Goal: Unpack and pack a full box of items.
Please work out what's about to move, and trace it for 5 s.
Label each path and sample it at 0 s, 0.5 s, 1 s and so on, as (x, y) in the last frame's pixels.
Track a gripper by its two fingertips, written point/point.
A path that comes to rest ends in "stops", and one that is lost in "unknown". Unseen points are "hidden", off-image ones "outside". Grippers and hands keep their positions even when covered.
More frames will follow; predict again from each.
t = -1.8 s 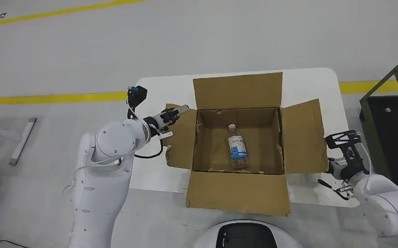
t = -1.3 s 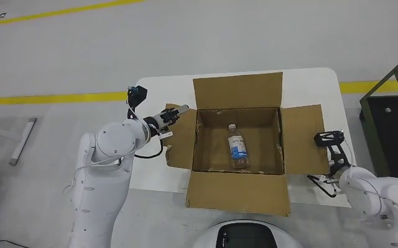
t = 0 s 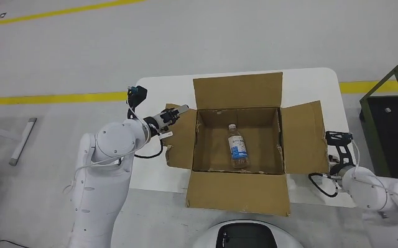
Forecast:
small white spray bottle: hidden hidden hidden (358, 126) (317, 132) (267, 136) (242, 138) (234, 138) (220, 142) (213, 146) (210, 149)
robot's left gripper: (162, 123)/(188, 107) (162, 123)/(188, 107) (162, 123)/(188, 107) (162, 123)/(188, 107) (159, 122)/(186, 106) (143, 123)/(166, 102) stops
robot's right gripper: (301, 159)/(331, 162) (298, 162)/(327, 164) (310, 163)/(317, 164) (354, 120)/(358, 123) (321, 121)/(323, 121) (251, 136)/(255, 135) (230, 136)/(236, 135) (231, 135)/(235, 135) (215, 139)/(220, 140) (208, 138)/(225, 141) (242, 136)/(247, 137)

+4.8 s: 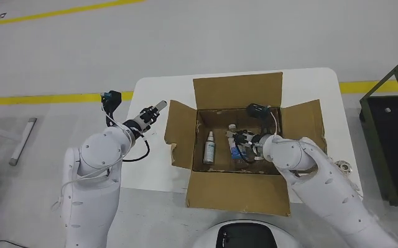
robot's right gripper: (224, 133)/(242, 137) (244, 142)/(244, 142) (231, 144)/(231, 144) (259, 115)/(259, 115) (366, 131)/(366, 131) (364, 178)/(364, 178) (352, 177)/(352, 177) (354, 160)/(354, 160) (343, 162)/(356, 160) (339, 164)/(358, 163) (339, 167)/(356, 166)

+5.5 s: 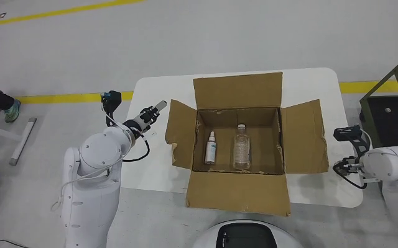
clear water bottle with blue label: (241, 148) (241, 148) (241, 148) (241, 148) (241, 148) (241, 148) (241, 148) (234, 147) (230, 146) stops
round metal flange: (343, 168) (343, 168) (341, 167) (348, 123) (290, 131) (259, 145) (255, 154) (247, 155) (244, 155) stops
robot's right gripper: (336, 166)/(354, 165) (336, 168)/(352, 167) (337, 168)/(344, 167) (347, 122)/(353, 124) (286, 130)/(290, 128) (251, 146)/(256, 144) (252, 152)/(257, 150) (245, 155)/(250, 152) (231, 155)/(253, 145) (295, 97)/(300, 97) (362, 115)/(362, 115)

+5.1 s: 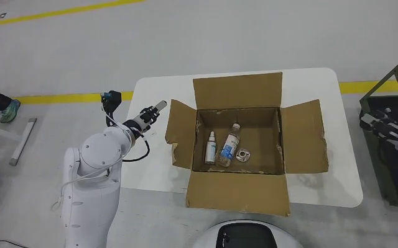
cardboard box: (239, 141) (239, 141) (239, 141) (239, 141) (239, 141) (239, 141) (239, 141) (239, 142) (239, 146) stops
robot's left gripper: (143, 123)/(166, 102) (143, 123)/(166, 102) (143, 123)/(166, 102) (143, 123)/(166, 102) (143, 124)/(160, 114) (169, 131)/(170, 131) (198, 135)/(198, 134) (207, 139)/(207, 139) (184, 136)/(200, 131) (155, 146)/(177, 128) (155, 145)/(178, 128)
robot's right gripper: (362, 115)/(362, 115) (337, 129)/(338, 129) (292, 116)/(292, 116) (260, 145)/(260, 145) (282, 114)/(283, 114) (311, 81)/(311, 81) (291, 74)/(291, 75) (279, 76)/(279, 76) (278, 84)/(278, 84) (263, 108)/(263, 108) (258, 121)/(258, 121)

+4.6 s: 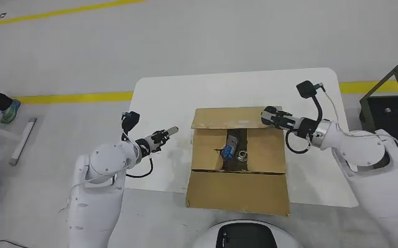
robot's left gripper: (155, 145)/(178, 128) (156, 146)/(178, 129) (146, 151)/(177, 148) (141, 153)/(174, 162) (154, 162)/(182, 186) (165, 151)/(194, 178) (168, 138)/(200, 161) (172, 137)/(203, 158) (160, 132)/(194, 148) (143, 132)/(179, 140) (146, 136)/(180, 145)
robot's right gripper: (260, 113)/(260, 113) (259, 121)/(259, 121) (259, 121)/(259, 121) (259, 122)/(259, 122) (258, 122)/(258, 122) (258, 119)/(258, 119) (269, 106)/(269, 106) (258, 121)/(259, 121) (255, 124)/(255, 124) stops

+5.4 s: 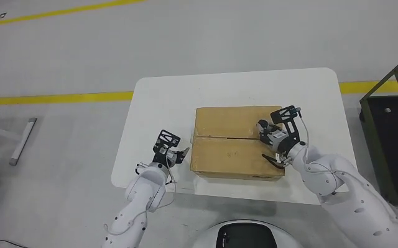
strip of clear packing tape: (184, 143) (185, 141) (186, 131) (191, 130) (204, 128) (217, 131) (224, 134) (230, 139) (235, 137) (237, 135) (238, 135)
robot's left gripper: (159, 134)/(190, 150) (164, 128)/(196, 144) (161, 122)/(195, 135) (166, 116)/(201, 131) (183, 112)/(216, 132) (202, 113)/(232, 137) (213, 113)/(243, 140) (226, 115)/(254, 145) (237, 113)/(265, 145) (229, 112)/(260, 143) (154, 117)/(192, 130)
robot's right gripper: (255, 125)/(256, 125) (254, 124)/(254, 124) (253, 124)/(253, 124) (252, 124)/(252, 124) (284, 103)/(284, 103) (303, 107)/(304, 107) (313, 107)/(313, 107) (328, 110)/(328, 110) (348, 116)/(349, 117) (339, 108)/(339, 108) (276, 114)/(277, 114)

